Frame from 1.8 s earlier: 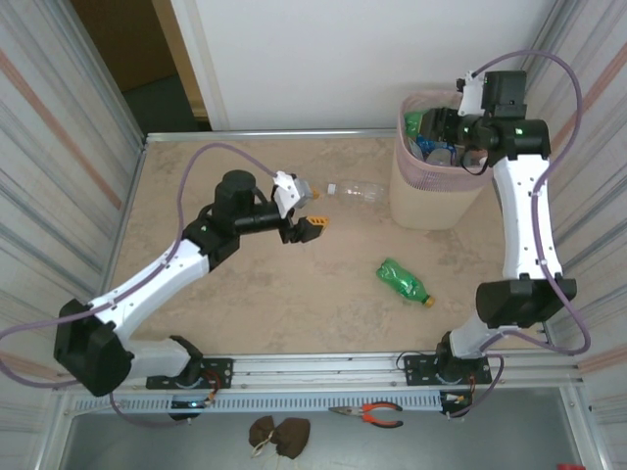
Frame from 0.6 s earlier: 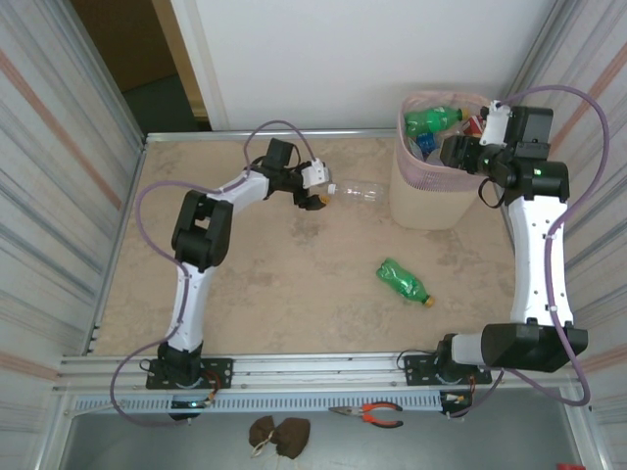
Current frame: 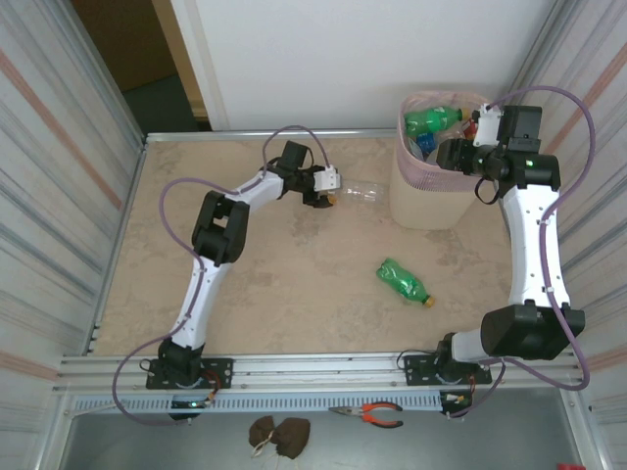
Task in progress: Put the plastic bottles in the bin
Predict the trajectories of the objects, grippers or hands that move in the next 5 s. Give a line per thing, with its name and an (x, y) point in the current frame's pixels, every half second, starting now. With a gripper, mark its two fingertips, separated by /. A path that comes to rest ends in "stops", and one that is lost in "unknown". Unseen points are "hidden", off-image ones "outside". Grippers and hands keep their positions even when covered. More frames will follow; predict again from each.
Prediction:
clear plastic bottle with white cap: (359, 192) (359, 192) (352, 192) (350, 186) (368, 185) (373, 174) (378, 175) (382, 170) (400, 160) (450, 139) (474, 138)
robot's left gripper: (336, 181)/(336, 199) (338, 187)/(338, 199) (330, 196)/(330, 205) (323, 193)/(326, 203) (344, 198)/(348, 209) (352, 193)/(356, 205) (358, 194)/(362, 206) (359, 192)/(363, 205) (355, 184)/(364, 207) (348, 187)/(358, 211) (344, 187)/(354, 211)
robot's right gripper: (442, 152)/(466, 155) (442, 152)/(466, 155) (442, 151)/(465, 155) (427, 155)/(447, 158) (415, 152)/(435, 149) (405, 156)/(424, 146) (388, 157)/(402, 150) (389, 155)/(400, 150) (415, 138)/(427, 138) (475, 100)/(493, 108) (480, 114)/(503, 119)

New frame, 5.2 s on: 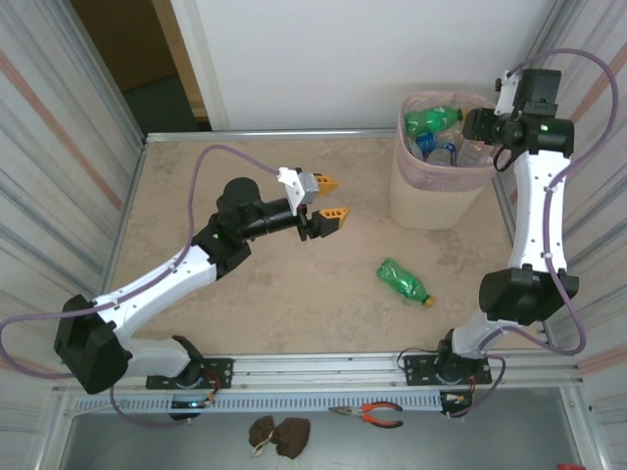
clear plastic bottle with white cap: (476, 143) (470, 143) (468, 142) (467, 143) (462, 148) (454, 151) (449, 150) stops
robot's left gripper: (338, 186)/(348, 210) (336, 185)/(347, 209) (335, 184)/(346, 208) (335, 185)/(346, 208) (337, 187)/(347, 209) (338, 188)/(348, 210) (338, 188)/(348, 209) (333, 187)/(345, 209) (311, 186)/(325, 202) (299, 183)/(315, 198) (296, 185)/(312, 199)
robot's right gripper: (473, 123)/(496, 126) (461, 130)/(486, 133) (460, 123)/(492, 125) (465, 113)/(485, 113) (464, 138)/(479, 138) (463, 155)/(473, 155) (463, 150)/(476, 151) (413, 190)/(430, 186) (376, 251)/(395, 236) (379, 272)/(401, 255) (381, 283)/(400, 270)

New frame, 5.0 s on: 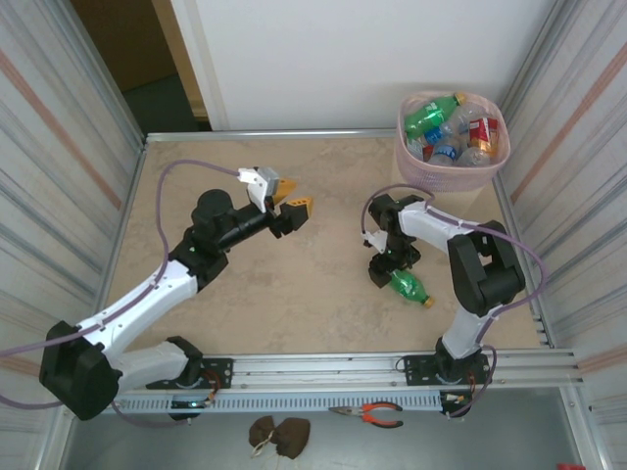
clear plastic bottle with white cap: (447, 150) (447, 150) (447, 150) (447, 150) (447, 150) (446, 151) (444, 153) (441, 155) (436, 156) stops
green plastic bottle with yellow cap: (405, 282) (400, 279) (407, 235) (421, 164) (449, 122) (462, 122) (459, 137) (455, 147) (450, 153) stops
green plastic bottle with yellow cap: (432, 115) (432, 115) (432, 115) (432, 115) (432, 115) (431, 116) (430, 119) (429, 118) (425, 117) (419, 119) (418, 119)
robot's left gripper: (295, 184)/(312, 199) (290, 184)/(307, 198) (290, 184)/(306, 198) (290, 184)/(306, 197) (290, 184)/(306, 197) (291, 185)/(307, 198) (292, 186)/(308, 198) (289, 186)/(306, 198) (284, 185)/(302, 197) (284, 186)/(301, 198) (252, 191)/(274, 201)
robot's right gripper: (381, 284)/(400, 270) (379, 283)/(395, 273) (371, 232)/(387, 224) (396, 144)/(413, 142) (455, 85)/(472, 92) (456, 114)/(474, 122) (445, 125)/(469, 132) (450, 111)/(471, 114) (441, 139)/(452, 140) (438, 145)/(451, 147) (468, 158)/(495, 164)

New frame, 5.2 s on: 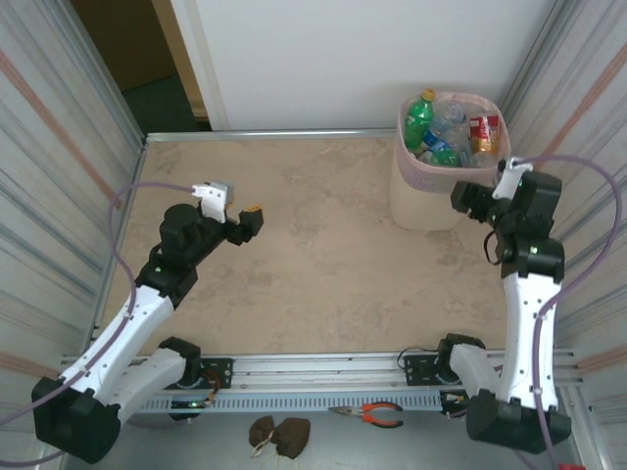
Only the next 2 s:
robot's left gripper: (234, 197)/(260, 207) (199, 221)/(235, 226) (199, 223)/(233, 229) (200, 218)/(231, 223) (198, 217)/(230, 221)
robot's right gripper: (461, 185)/(493, 192) (435, 228)/(471, 235) (417, 231)/(450, 234) (418, 219)/(450, 223) (417, 218)/(449, 222)

